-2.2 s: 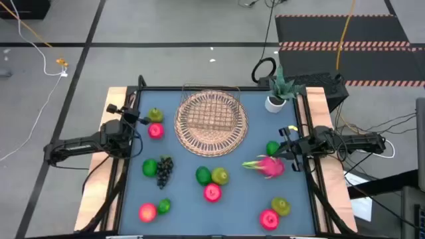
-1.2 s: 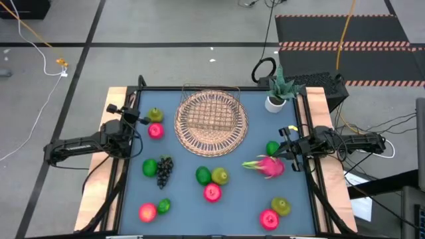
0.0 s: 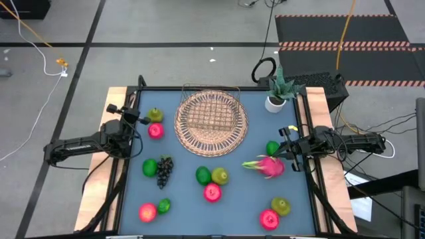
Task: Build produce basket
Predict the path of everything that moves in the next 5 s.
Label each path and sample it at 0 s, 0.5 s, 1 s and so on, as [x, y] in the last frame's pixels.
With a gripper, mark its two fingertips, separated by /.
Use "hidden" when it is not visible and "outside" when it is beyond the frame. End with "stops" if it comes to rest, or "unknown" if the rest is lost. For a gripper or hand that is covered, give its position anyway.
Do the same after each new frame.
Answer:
robot's right gripper: [271, 159]/[271, 158] [271, 159]/[271, 158] [271, 159]/[271, 158] [272, 159]/[271, 158] [274, 160]/[274, 159] [267, 149]/[267, 148] [264, 134]/[264, 124] [251, 139]/[252, 128] [251, 156]/[249, 144] [248, 151]/[248, 138] [248, 151]/[248, 139]

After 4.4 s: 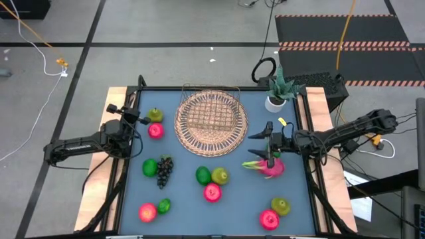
pink dragon fruit: [267, 167] [267, 167] [267, 167] [267, 167] [267, 167] [267, 167] [267, 167] [267, 166] [267, 165] [265, 161] [258, 153]
robot's left gripper: [135, 98]/[137, 99] [133, 96]/[135, 97] [133, 96]/[135, 97] [131, 95]/[133, 95] [130, 94]/[132, 95] [127, 92]/[129, 92] [155, 108]/[156, 109] [161, 115]/[161, 117] [182, 114]/[183, 119] [192, 105]/[195, 114] [192, 103]/[195, 112]
robot's right gripper: [248, 150]/[248, 138] [248, 151]/[248, 139] [248, 153]/[247, 141] [248, 157]/[247, 145] [248, 157]/[247, 145] [248, 156]/[247, 144] [251, 156]/[251, 145] [267, 170]/[266, 158] [271, 174]/[271, 158] [271, 173]/[270, 164] [262, 157]/[262, 150]

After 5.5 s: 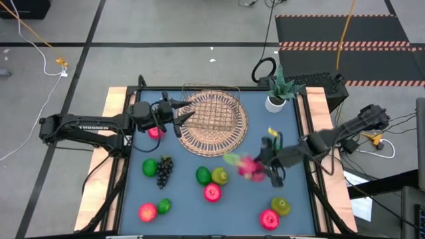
pink dragon fruit: [248, 167] [263, 109] [236, 108] [218, 94] [218, 100] [214, 107] stops
robot's left gripper: [192, 103]/[195, 112] [192, 103]/[195, 112] [192, 102]/[195, 111] [190, 102]/[194, 110] [189, 102]/[193, 111] [189, 102]/[193, 111] [189, 103]/[193, 111] [189, 103]/[193, 111] [182, 97]/[188, 104] [167, 92]/[180, 99] [155, 101]/[164, 104]
robot's right gripper: [253, 170]/[251, 162] [263, 118]/[266, 111] [237, 116]/[239, 108] [219, 99]/[221, 93] [220, 105]/[222, 97] [221, 102]/[223, 92] [230, 123]/[232, 112] [246, 132]/[249, 121] [249, 133]/[251, 123] [247, 138]/[249, 128] [248, 139]/[249, 130]

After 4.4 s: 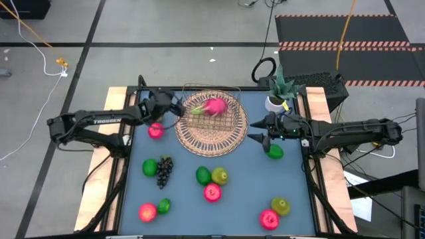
yellow-green pear: [155, 116] [155, 116] [155, 116] [155, 116] [165, 100] [191, 96] [196, 97] [196, 104] stops
robot's left gripper: [171, 92]/[183, 98] [155, 98]/[167, 102] [155, 107]/[160, 109] [156, 109]/[158, 109] [162, 97]/[162, 97] [193, 97]/[194, 97] [194, 90]/[196, 92] [206, 97]/[210, 105] [212, 105]/[214, 115] [215, 105]/[217, 116] [214, 103]/[217, 114]
robot's right gripper: [247, 135]/[250, 126] [248, 139]/[249, 130] [247, 139]/[249, 130] [247, 139]/[249, 130] [248, 135]/[250, 125] [247, 133]/[250, 124] [247, 142]/[247, 132] [250, 153]/[246, 142] [262, 144]/[265, 134] [273, 148]/[277, 138] [270, 156]/[277, 143]

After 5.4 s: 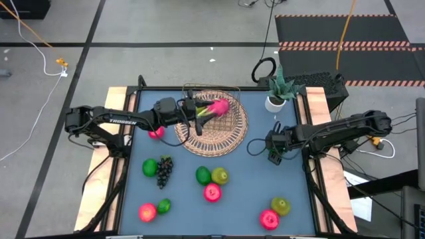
green lime: [274, 151] [268, 145] [259, 134] [250, 123] [236, 114] [223, 109] [224, 108] [225, 114] [226, 120] stops
robot's left gripper: [214, 103]/[217, 114] [212, 98]/[216, 108] [211, 98]/[216, 108] [211, 98]/[215, 108] [204, 102]/[207, 114] [191, 99]/[195, 109] [190, 95]/[196, 105] [191, 94]/[196, 104] [187, 94]/[193, 104] [188, 95]/[194, 103] [192, 110]/[197, 119]
robot's right gripper: [270, 154]/[277, 142] [263, 149]/[269, 139] [257, 141]/[264, 130] [244, 129]/[251, 117] [229, 122]/[236, 109] [216, 108]/[221, 96] [219, 112]/[225, 99] [205, 112]/[210, 98] [227, 130]/[230, 113] [271, 165]/[278, 148] [257, 186]/[265, 172]

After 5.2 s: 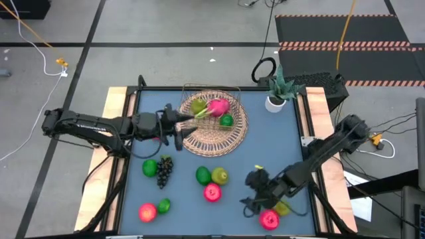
robot's left gripper: [195, 118]/[199, 128] [203, 128]/[206, 139] stops
robot's right gripper: [239, 201]/[245, 185] [223, 186]/[229, 170] [233, 183]/[240, 166] [261, 205]/[268, 191] [272, 219]/[273, 201] [263, 219]/[265, 199] [261, 232]/[260, 211] [269, 235]/[267, 213] [270, 230]/[268, 210] [269, 223]/[268, 206] [273, 222]/[272, 204]

